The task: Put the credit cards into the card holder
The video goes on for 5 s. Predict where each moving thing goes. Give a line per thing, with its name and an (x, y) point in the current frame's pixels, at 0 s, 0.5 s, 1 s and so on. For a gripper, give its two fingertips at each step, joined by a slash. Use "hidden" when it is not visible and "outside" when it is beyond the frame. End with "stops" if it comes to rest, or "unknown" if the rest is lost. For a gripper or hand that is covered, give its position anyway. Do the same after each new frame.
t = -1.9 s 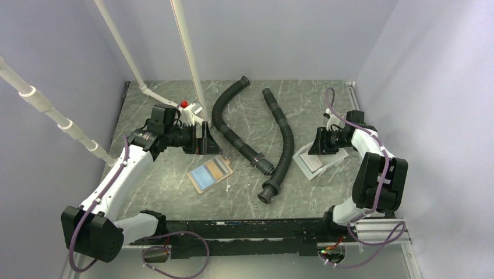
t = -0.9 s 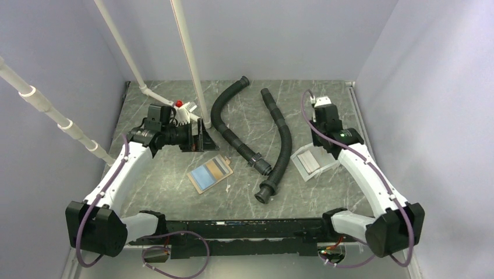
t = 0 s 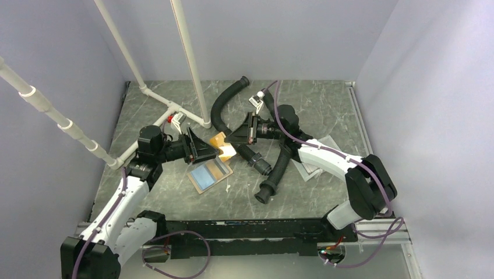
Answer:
orange credit card: (222, 146) (214, 150) (208, 170) (208, 180) (208, 175) (208, 175) (209, 173) stops
robot's left gripper: (215, 155)/(219, 150) (212, 151)/(212, 151) (208, 170)/(208, 170) (208, 180)/(208, 180) (207, 175)/(207, 175) (208, 175)/(208, 175) (208, 174)/(208, 174) stops
robot's right gripper: (224, 140)/(224, 140) (221, 145)/(223, 145) (220, 170)/(221, 170) (222, 169)/(222, 169) (222, 169)/(222, 169) (222, 169)/(222, 169) (221, 169)/(221, 169) (221, 169)/(221, 169) (221, 168)/(221, 168) (222, 166)/(225, 165) (224, 165)/(224, 165)

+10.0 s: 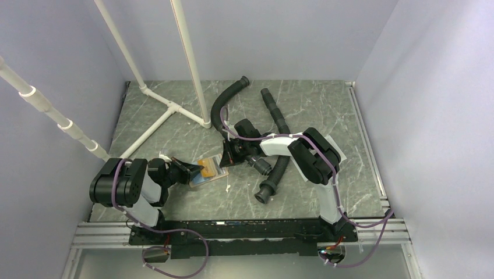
robot's left gripper: (203, 166)/(203, 166) (204, 165)/(204, 165) (205, 165)/(205, 165) (207, 165)/(207, 165) (204, 165)/(204, 165) (204, 166)/(204, 166) (204, 166)/(204, 166) (207, 167)/(208, 165) (205, 168)/(209, 163) (207, 171)/(214, 165) (206, 174)/(216, 168)
robot's right gripper: (220, 167)/(220, 167) (220, 167)/(220, 167) (219, 168)/(219, 168) (219, 169)/(222, 168) (218, 170)/(222, 168) (218, 169)/(220, 168) (217, 169)/(218, 168) (216, 172)/(219, 171) (224, 176)/(227, 174) stops

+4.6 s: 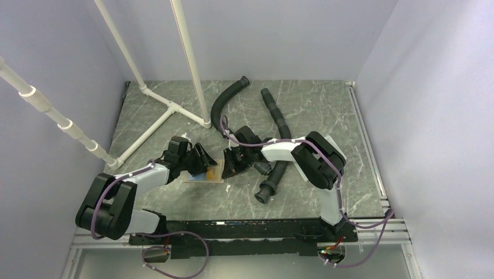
robot's left gripper: (209, 169)/(217, 164) (207, 174)/(217, 168) (202, 179)/(217, 169) (199, 159)/(215, 150) (210, 139)/(223, 136) (206, 139)/(216, 135) stops
robot's right gripper: (222, 178)/(224, 177) (223, 177)/(224, 177) (224, 175)/(226, 174) (258, 140)/(268, 136) (313, 145)/(332, 145) (306, 151)/(319, 153) (300, 155)/(312, 156) (304, 152)/(309, 152) (303, 150)/(318, 150) (302, 154)/(312, 154) (305, 152)/(307, 152)

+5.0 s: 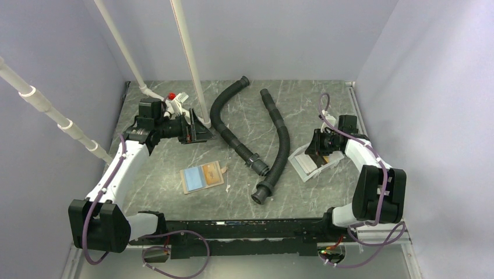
orange credit card: (322, 156) hidden hidden (226, 164) (208, 172) (207, 174) (209, 176) (210, 175) (207, 173) (203, 171) (200, 171)
robot's left gripper: (207, 139)/(216, 136) (205, 139)/(215, 136) (190, 146)/(205, 141) (180, 176)/(193, 167) (180, 188)/(188, 182) stops
robot's right gripper: (305, 152)/(307, 152) (314, 146)/(314, 146) (291, 126)/(291, 126) (218, 161)/(218, 161) (206, 162)/(206, 162) (206, 165)/(207, 165) (210, 167)/(210, 167) (211, 166)/(211, 166) (208, 164)/(208, 164) (201, 161)/(202, 161) (199, 162)/(199, 162)

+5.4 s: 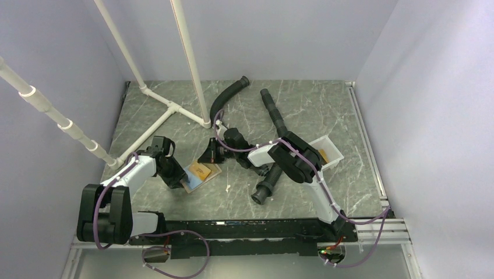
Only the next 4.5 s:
robot's left gripper: (183, 186)/(188, 181) (183, 185)/(188, 181) (184, 184)/(188, 180) (180, 182)/(182, 180) (182, 183)/(182, 182) (179, 183)/(183, 179) (181, 182)/(184, 179) (183, 181)/(185, 179) (186, 177)/(191, 172) (184, 179)/(192, 170)
robot's right gripper: (198, 161)/(198, 161) (199, 163)/(199, 163) (196, 166)/(197, 166) (198, 166)/(198, 166) (195, 169)/(195, 169) (198, 167)/(205, 164) (200, 175)/(203, 173) stops

